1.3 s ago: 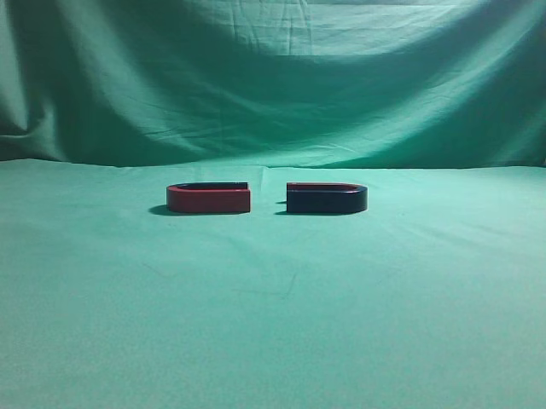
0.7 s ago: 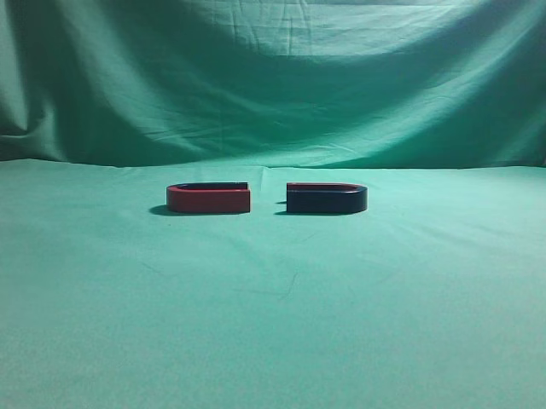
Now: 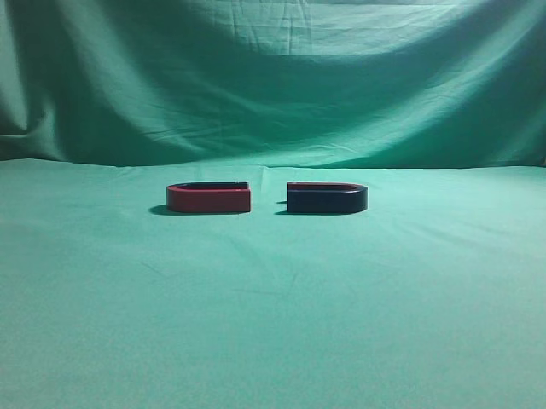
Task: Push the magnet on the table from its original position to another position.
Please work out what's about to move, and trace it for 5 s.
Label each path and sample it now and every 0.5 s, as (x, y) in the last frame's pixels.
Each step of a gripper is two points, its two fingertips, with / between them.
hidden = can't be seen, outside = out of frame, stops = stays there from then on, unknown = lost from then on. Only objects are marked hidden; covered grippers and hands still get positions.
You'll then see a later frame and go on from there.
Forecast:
horseshoe magnet with dark blue front: (327, 198) (327, 198) (327, 198) (327, 198) (327, 198) (321, 198) (285, 198) stops
black robot gripper: outside outside outside (461, 103)/(476, 106) (419, 160)/(430, 162) (375, 206)/(384, 207) (329, 206)/(339, 207) (338, 129)/(347, 129) outside outside outside

